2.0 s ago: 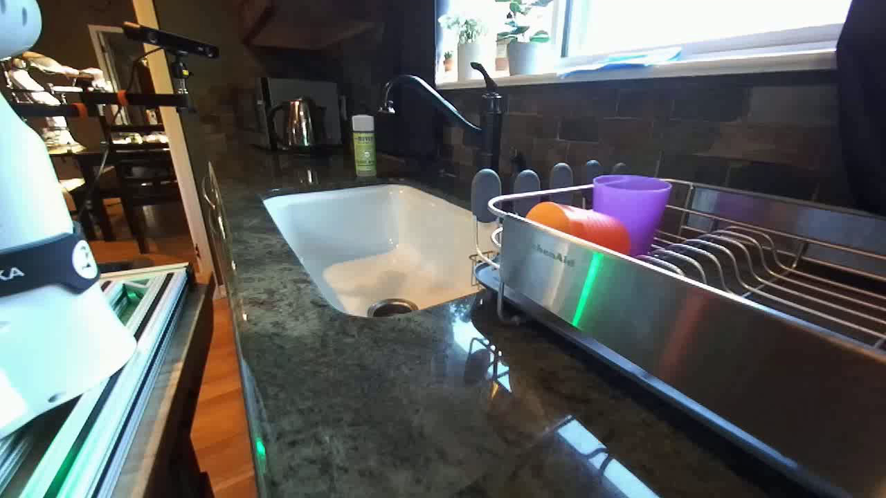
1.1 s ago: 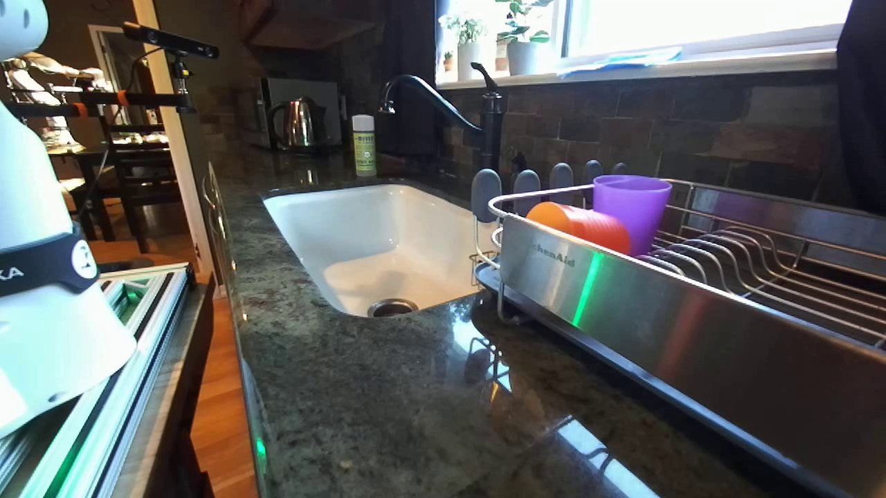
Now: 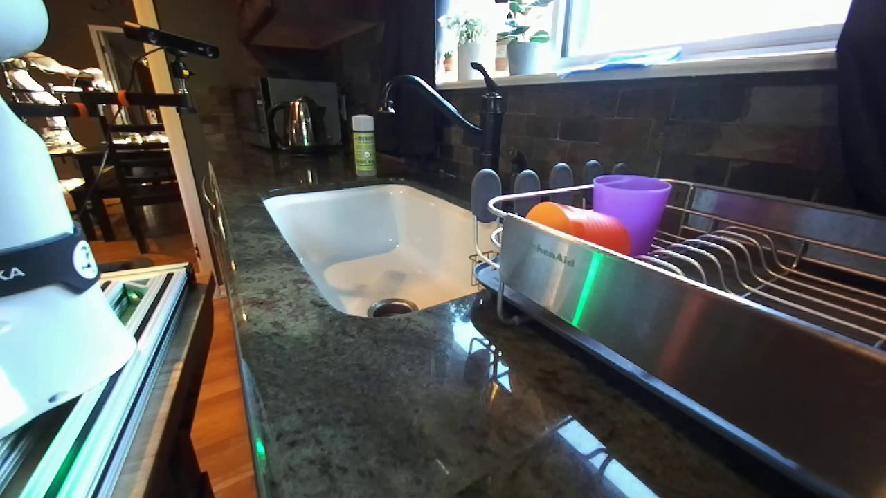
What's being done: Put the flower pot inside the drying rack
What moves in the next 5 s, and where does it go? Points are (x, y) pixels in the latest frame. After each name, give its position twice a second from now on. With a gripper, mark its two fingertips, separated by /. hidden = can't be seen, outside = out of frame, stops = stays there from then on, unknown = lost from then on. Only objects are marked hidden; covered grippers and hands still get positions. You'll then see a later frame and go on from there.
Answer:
black robot gripper: outside outside (523, 12)/(505, 10) (529, 25)/(511, 22) (535, 37)/(517, 34) (543, 42)/(525, 39) (543, 45)/(526, 42) (540, 50)/(528, 46) stops

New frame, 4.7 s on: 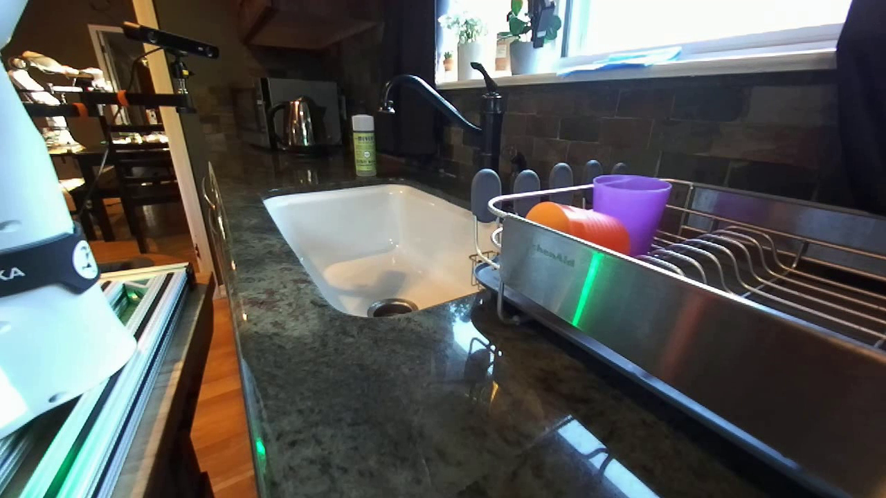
white flower pot with plant: (529, 46) (529, 42) (529, 39) hidden hidden hidden hidden hidden (814, 1) (808, 10) (820, 18)

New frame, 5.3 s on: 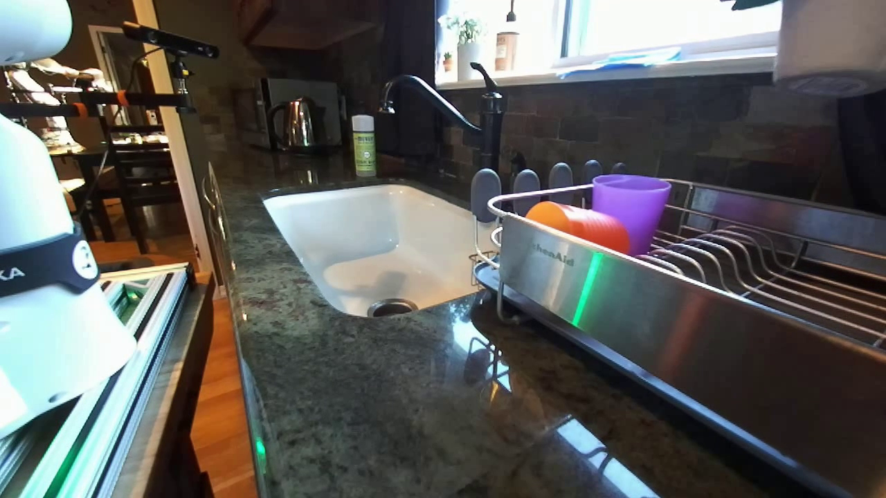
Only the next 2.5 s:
white flower pot with plant: (838, 19) (859, 57) (813, 137) (815, 192) (804, 235) (810, 258)
black robot gripper: outside outside (804, 133)/(812, 125) (805, 183)/(814, 173) (788, 225)/(801, 213) (782, 245)/(808, 225)

